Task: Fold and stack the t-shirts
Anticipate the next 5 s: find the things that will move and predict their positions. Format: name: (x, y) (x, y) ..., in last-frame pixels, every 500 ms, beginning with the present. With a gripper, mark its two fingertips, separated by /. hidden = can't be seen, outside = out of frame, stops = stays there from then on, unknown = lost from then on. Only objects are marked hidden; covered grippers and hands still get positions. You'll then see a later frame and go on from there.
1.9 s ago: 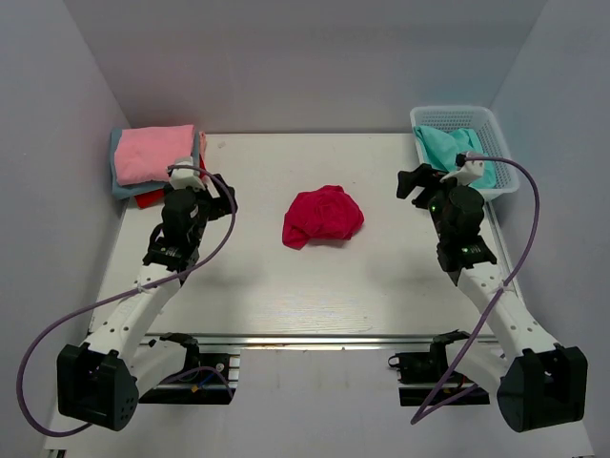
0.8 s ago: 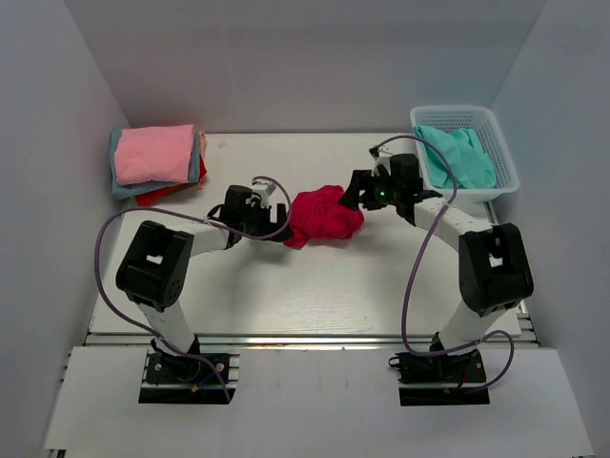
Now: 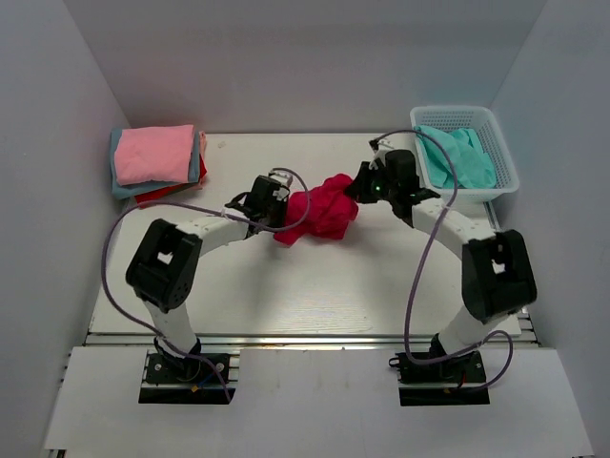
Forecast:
crimson t-shirt: (318, 211) (323, 182) (339, 161) (322, 172) (330, 236) (325, 234) (323, 233) (322, 230) (317, 232) (323, 237) (326, 239)
robot's left gripper: (282, 224)/(282, 224) (210, 161)/(210, 161) (172, 144)/(172, 144) (108, 134)/(108, 134) (222, 149)/(232, 146) (224, 172)/(254, 167) (254, 228)/(281, 228) (260, 228)/(286, 225) (280, 177)/(305, 176) (277, 179)/(302, 182) (264, 231)/(289, 231)
robot's right gripper: (346, 191)/(346, 191) (418, 141)/(418, 141) (451, 124)/(451, 124) (498, 115)/(498, 115) (397, 149)/(401, 150) (370, 172)/(398, 174) (358, 189)/(383, 191) (355, 217)/(378, 222) (331, 294)/(352, 290) (325, 250)/(349, 243) (335, 232)/(361, 234)

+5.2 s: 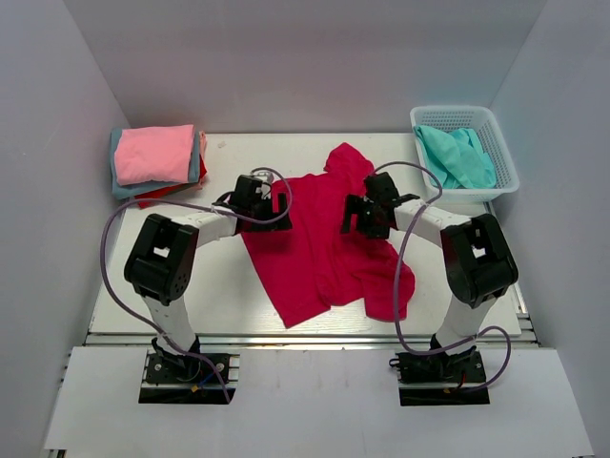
crimson t-shirt: (326, 239) (310, 228) (301, 223) (299, 221) (299, 221) (303, 221) (314, 219) stops
robot's left gripper: (265, 227)/(290, 226) (238, 210)/(264, 206) (240, 195)/(266, 194) (239, 233)/(265, 230) (237, 240)/(263, 235) (233, 239)/(259, 233) (235, 236)/(261, 230) (245, 234)/(269, 231) (246, 233)/(270, 230) (244, 236)/(268, 232) (240, 235)/(265, 231)
robot's right gripper: (342, 232)/(367, 236) (365, 220)/(390, 227) (363, 215)/(387, 217) (352, 239)/(371, 236) (365, 250)/(365, 250) (395, 237)/(395, 237) (432, 243)/(433, 244) (391, 235)/(418, 238) (339, 292)/(354, 286) (356, 288)/(356, 288) (395, 279)/(395, 279)

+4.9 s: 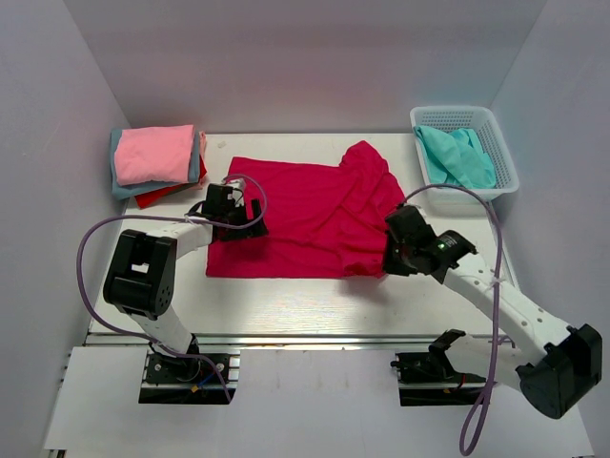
crimson t-shirt: (311, 217) (316, 219) (316, 221) (316, 222) (316, 222) (316, 222) (317, 221) (333, 195) (323, 189) (321, 193) (313, 237)
robot's left gripper: (241, 235)/(266, 232) (238, 235)/(263, 230) (232, 239)/(258, 235) (196, 266)/(224, 251) (198, 293)/(218, 278) (217, 271)/(218, 271) (217, 255)/(217, 255) (201, 196)/(201, 196) (149, 107)/(149, 107) (64, 98)/(64, 98) (160, 92)/(160, 92)
robot's right gripper: (383, 268)/(383, 268) (402, 283)/(424, 293) (381, 249)/(407, 255) (358, 256)/(381, 257) (373, 283)/(392, 284) (378, 287)/(392, 288) (382, 265)/(382, 265) (407, 186)/(407, 186) (450, 99)/(450, 99) (563, 83)/(563, 83) (441, 56)/(441, 56)

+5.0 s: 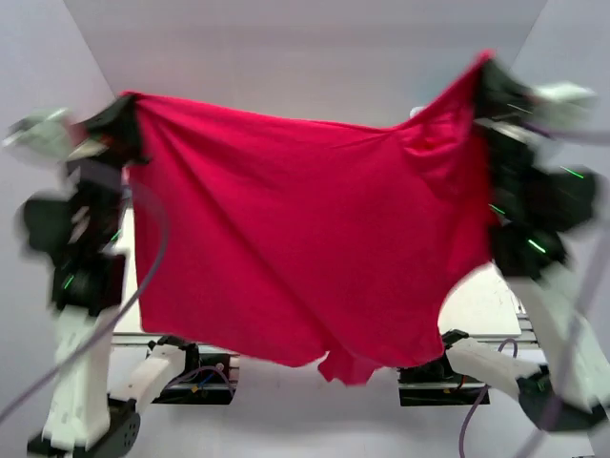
crimson t-shirt: (312, 234) (329, 264) (333, 258) (334, 257) (334, 256) (330, 257) (326, 256) (322, 256) (319, 255) (321, 249) (322, 246)
robot's left gripper: (133, 90)/(133, 90) (216, 182)/(243, 180) (224, 184)/(251, 181) (243, 258)/(267, 254) (238, 277)/(263, 268) (225, 291)/(251, 275) (218, 254)/(245, 240) (230, 196)/(256, 188) (236, 183)/(260, 176) (238, 160)/(261, 154) (239, 159)/(262, 154)
robot's right gripper: (479, 49)/(479, 49) (357, 154)/(375, 145) (347, 156)/(374, 151) (361, 220)/(387, 224) (362, 212)/(387, 219) (362, 207)/(386, 215) (352, 206)/(377, 210) (341, 175)/(365, 175) (343, 158)/(364, 165) (345, 147)/(364, 152) (340, 145)/(362, 143)

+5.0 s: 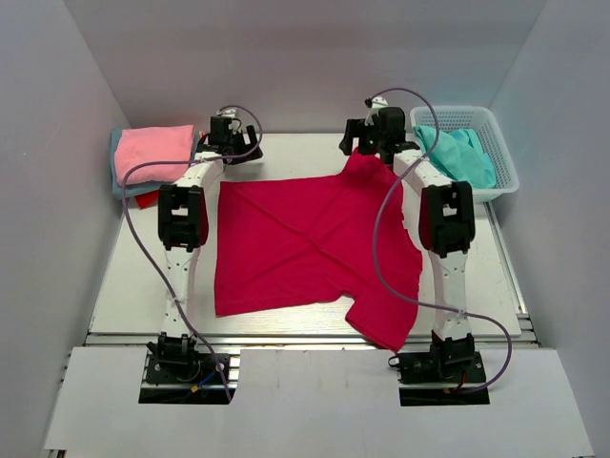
crimson t-shirt: (322, 246) (322, 246) (321, 234) (321, 221) (321, 220) (321, 220) (321, 220) (321, 220) (320, 219) (317, 217) (313, 212)
robot's left gripper: (239, 159)/(262, 154) (232, 187)/(257, 182) (227, 181)/(251, 176) (231, 170)/(255, 167) (221, 204)/(248, 196) (219, 278)/(227, 273) (227, 282)/(227, 282) (218, 268)/(218, 268) (218, 271)/(218, 271) (219, 274)/(219, 274) (223, 255)/(223, 255)
robot's right gripper: (340, 145)/(362, 143) (360, 181)/(385, 183) (369, 180)/(393, 184) (366, 171)/(389, 173) (354, 169)/(380, 168) (373, 211)/(398, 218) (386, 248)/(413, 259) (384, 297)/(406, 307) (389, 310)/(389, 310) (390, 278)/(390, 278) (384, 230)/(384, 230)

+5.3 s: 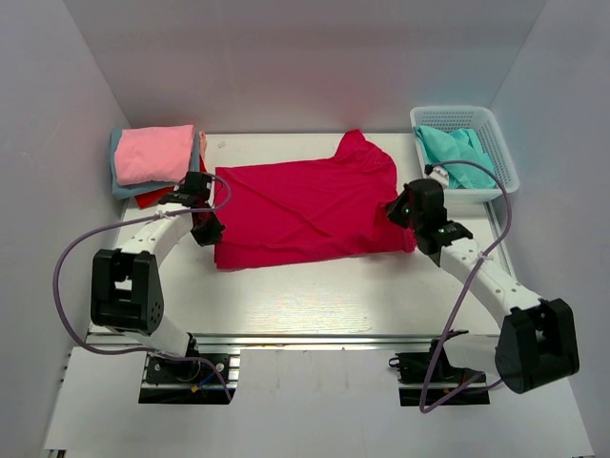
crimson t-shirt: (311, 207) (311, 200) (311, 198) (311, 198) (311, 198) (310, 198) (306, 198) (304, 199) (300, 200) stops
robot's left gripper: (218, 241)/(218, 241) (211, 223)/(211, 223) (207, 215)/(224, 206) (203, 204)/(228, 192) (235, 227)/(258, 216) (235, 228)/(258, 217) (226, 230)/(250, 219) (224, 230)/(249, 220) (216, 229)/(242, 221) stops
robot's right gripper: (389, 206)/(389, 206) (388, 174)/(388, 174) (379, 173)/(379, 173) (375, 184)/(401, 188) (387, 237)/(413, 243) (390, 232)/(400, 235) (400, 231)/(407, 233) (399, 231)/(405, 232) (412, 235)/(412, 235) (407, 230)/(407, 230) (401, 238)/(406, 238)

